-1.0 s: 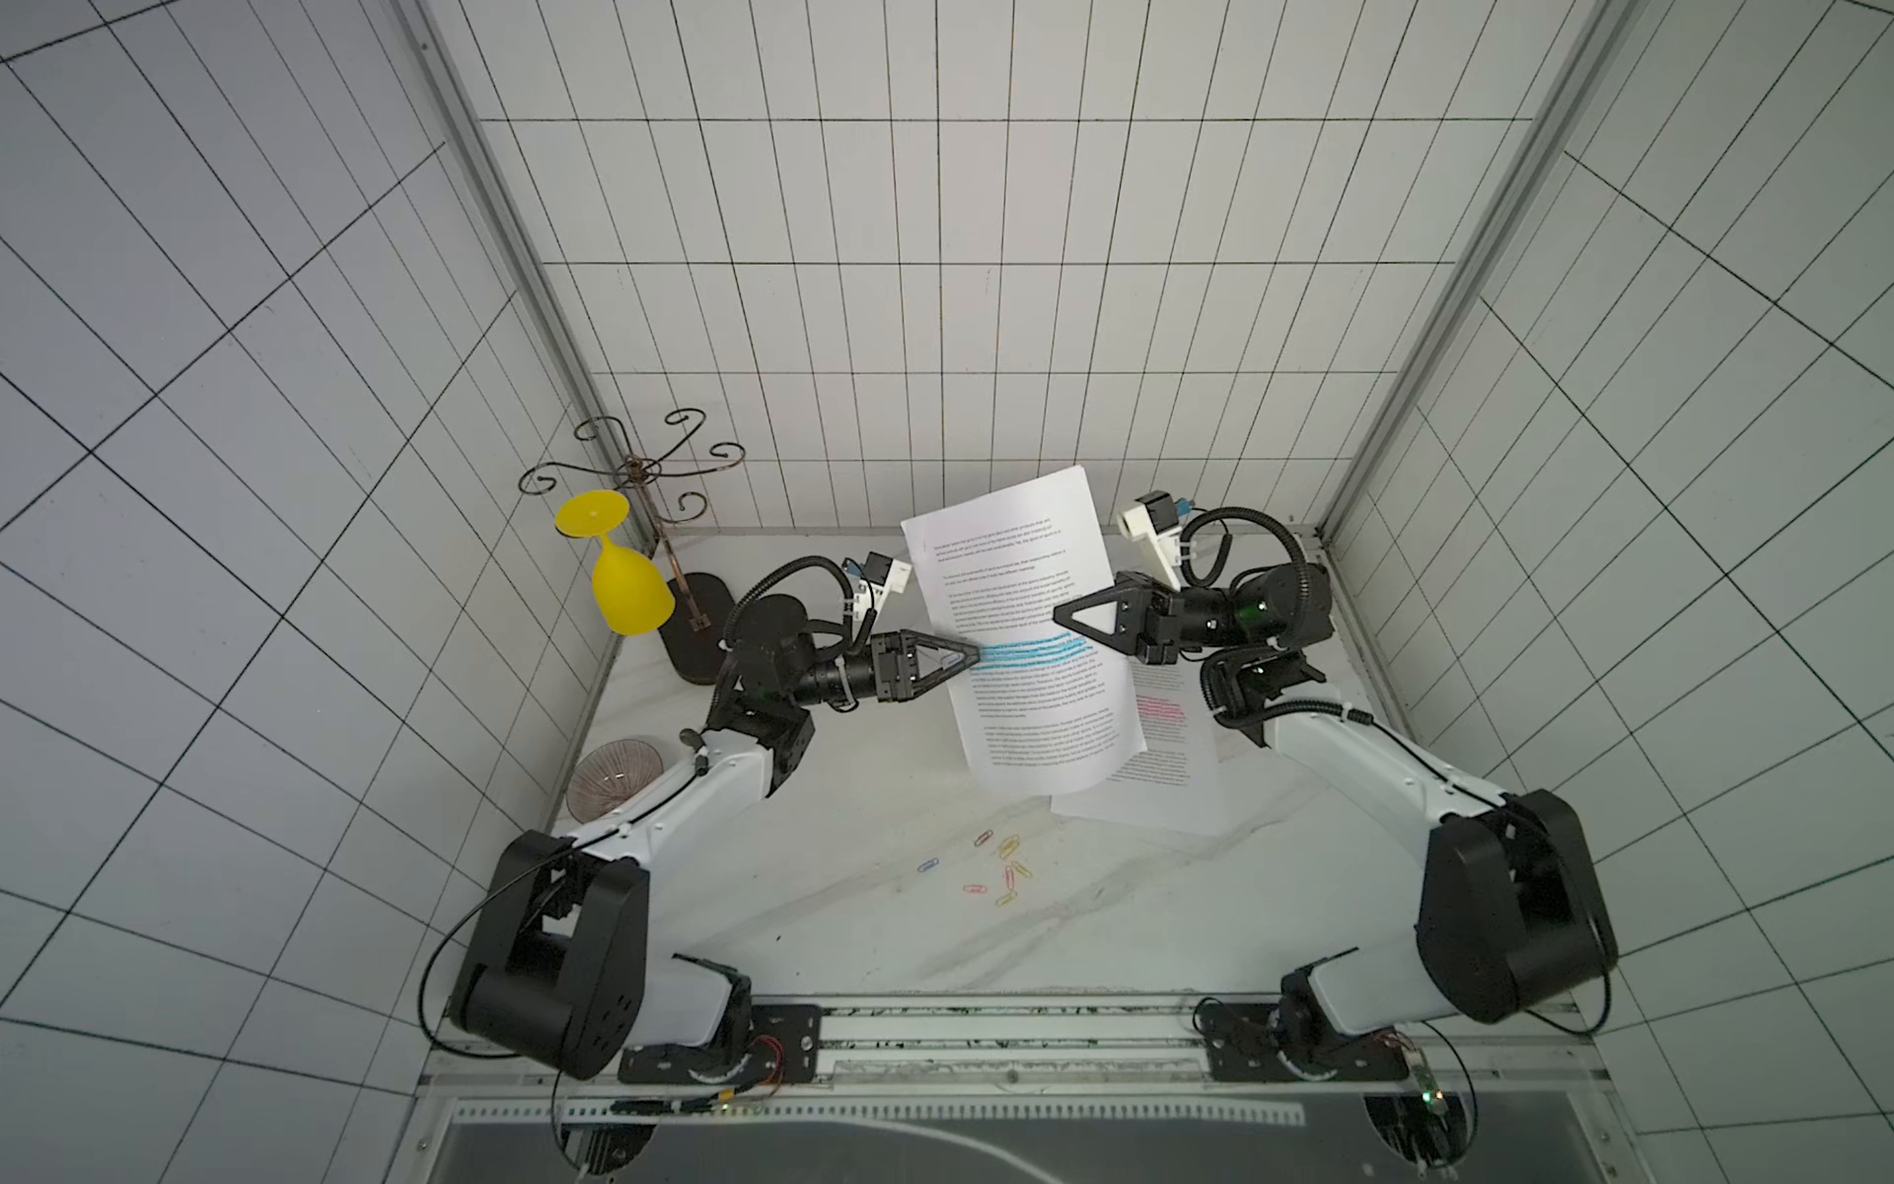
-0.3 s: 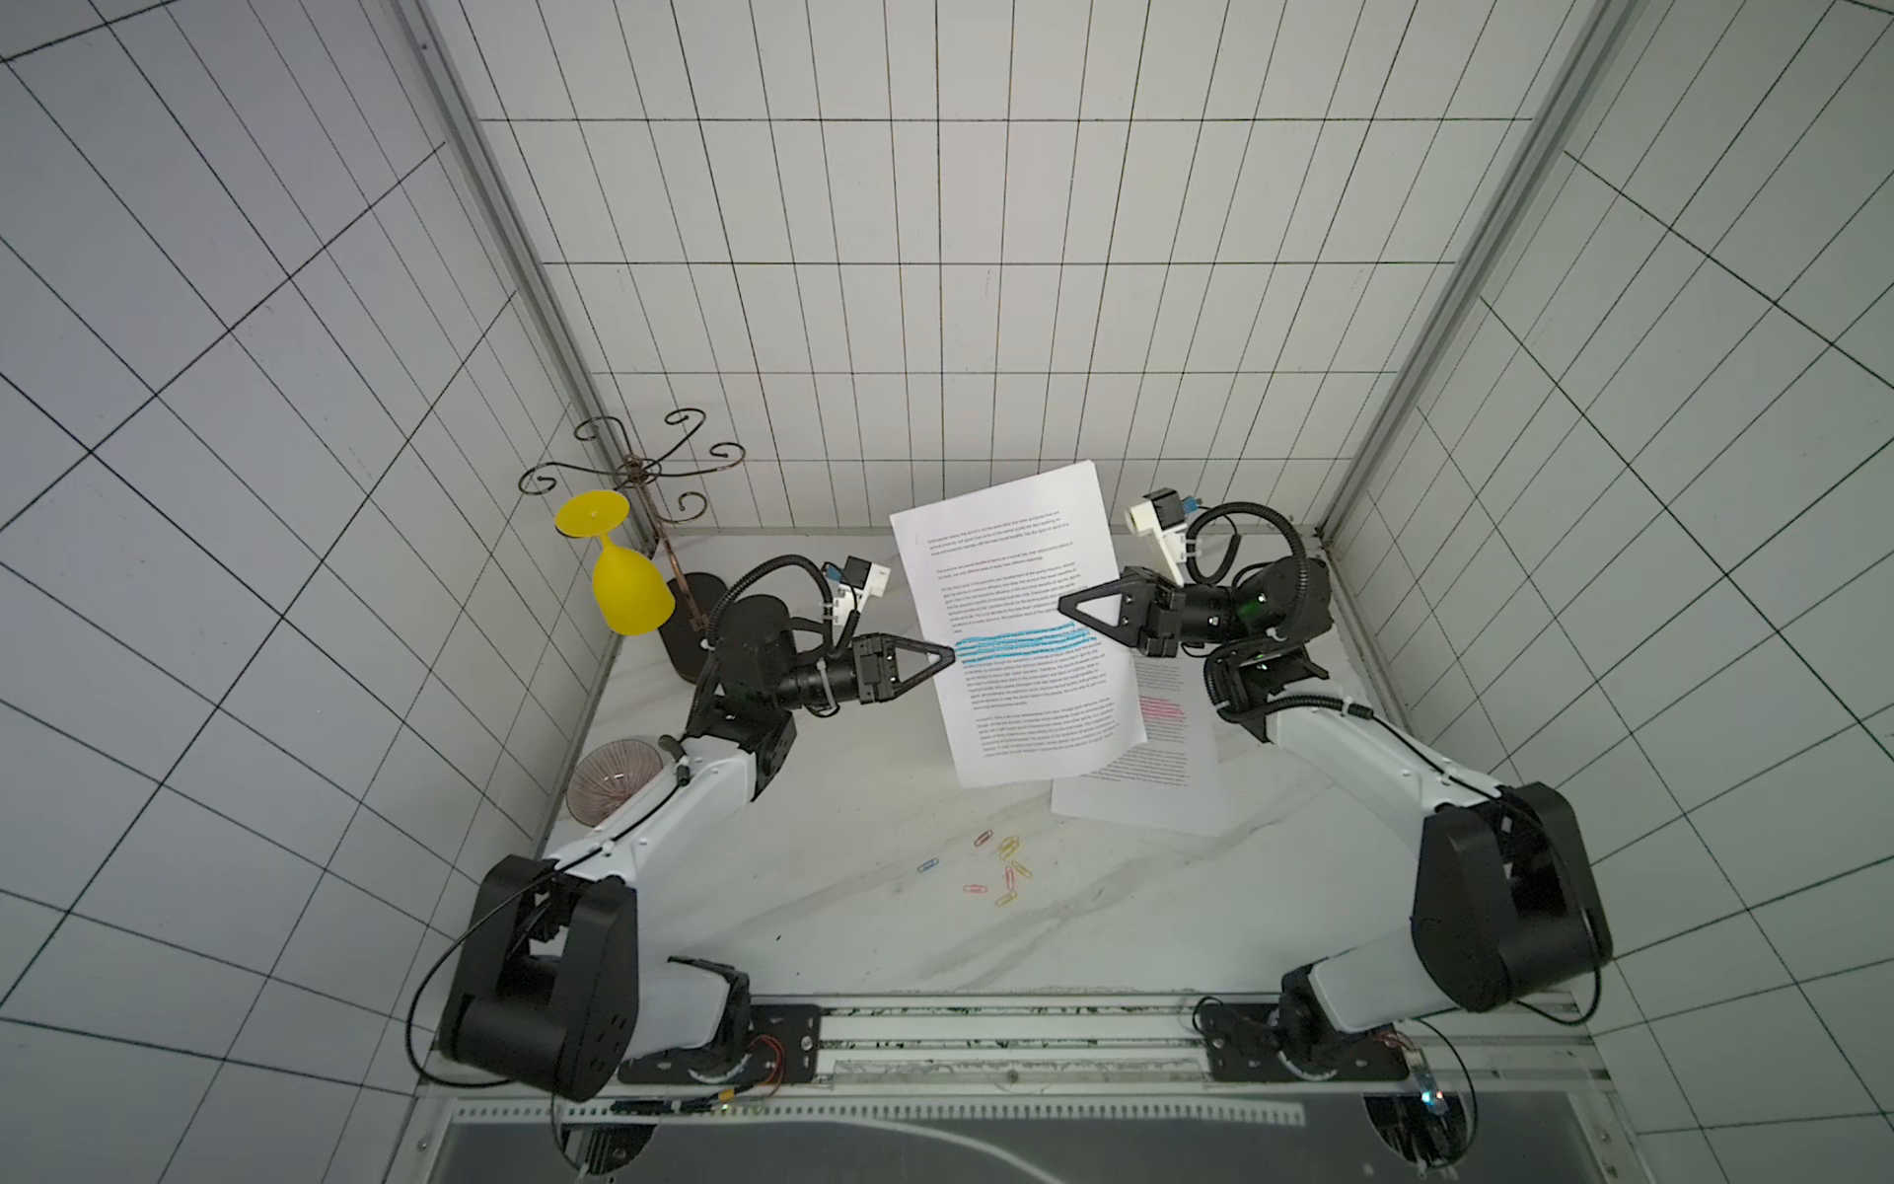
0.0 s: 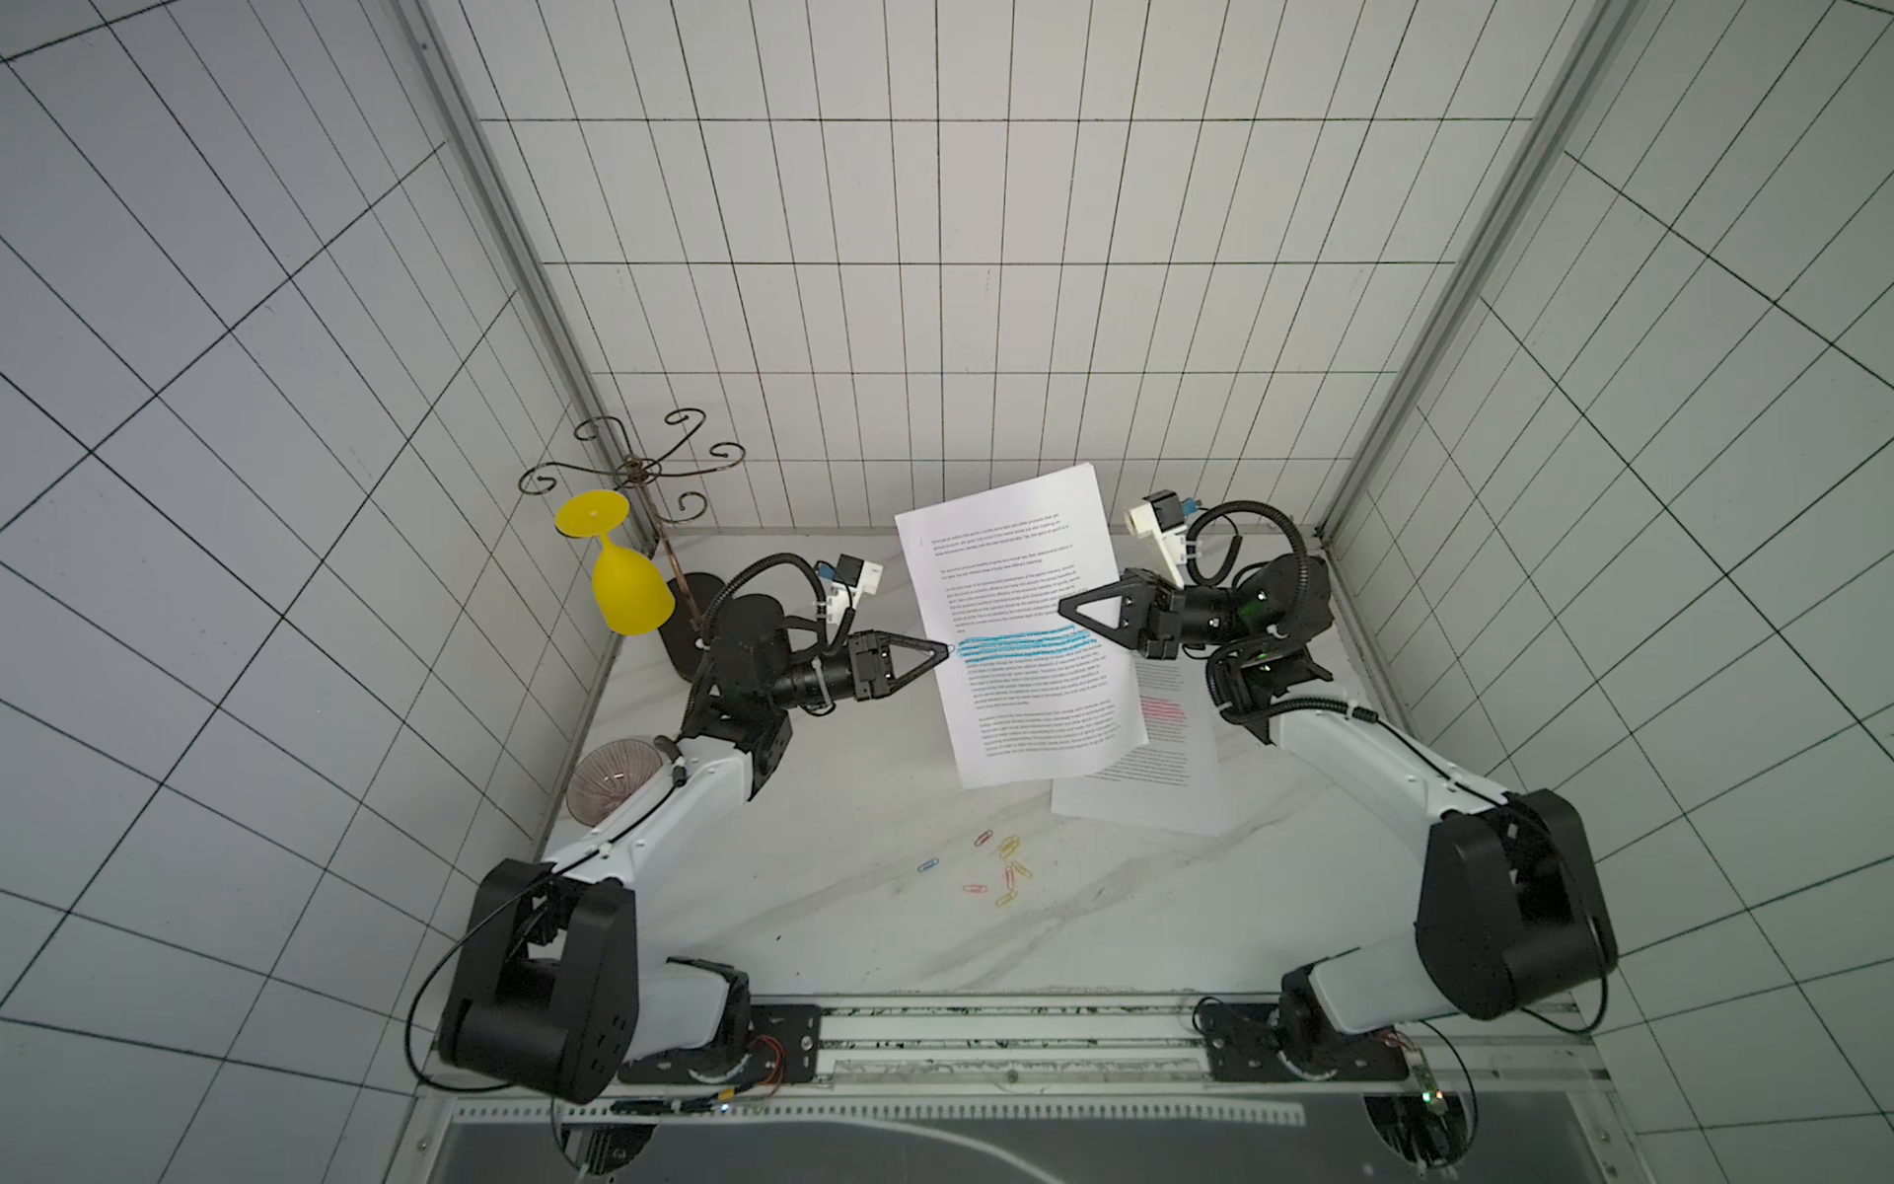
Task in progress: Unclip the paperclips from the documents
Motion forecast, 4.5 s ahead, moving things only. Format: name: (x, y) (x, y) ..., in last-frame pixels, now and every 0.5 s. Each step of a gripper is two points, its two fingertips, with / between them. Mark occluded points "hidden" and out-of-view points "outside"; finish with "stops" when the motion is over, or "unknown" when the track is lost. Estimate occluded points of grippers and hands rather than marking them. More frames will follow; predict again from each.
document with blue highlight: (1024, 628) (1027, 642) (1101, 613) (1059, 650) (1009, 693) (941, 663) (921, 673) (905, 681) stops
blue paperclip: (944, 651) (938, 657) (912, 776) (919, 837) (909, 855) stops
robot's left gripper: (944, 651)/(946, 651) (931, 659)/(931, 659) (910, 775)/(911, 775) (902, 859)/(907, 857) (874, 844)/(910, 836) (859, 792)/(900, 785) (841, 780)/(882, 770) (817, 746)/(871, 735) (725, 694)/(796, 683) (752, 674)/(820, 677)
robot's right gripper: (1061, 603)/(1061, 603) (1070, 612)/(1069, 611) (1110, 591)/(1110, 590) (1065, 629)/(1065, 629) (998, 663)/(999, 662) (959, 633)/(960, 634) (954, 642)/(966, 646) (997, 610)/(1031, 611) (1177, 667)/(1236, 666) (1202, 701)/(1271, 700)

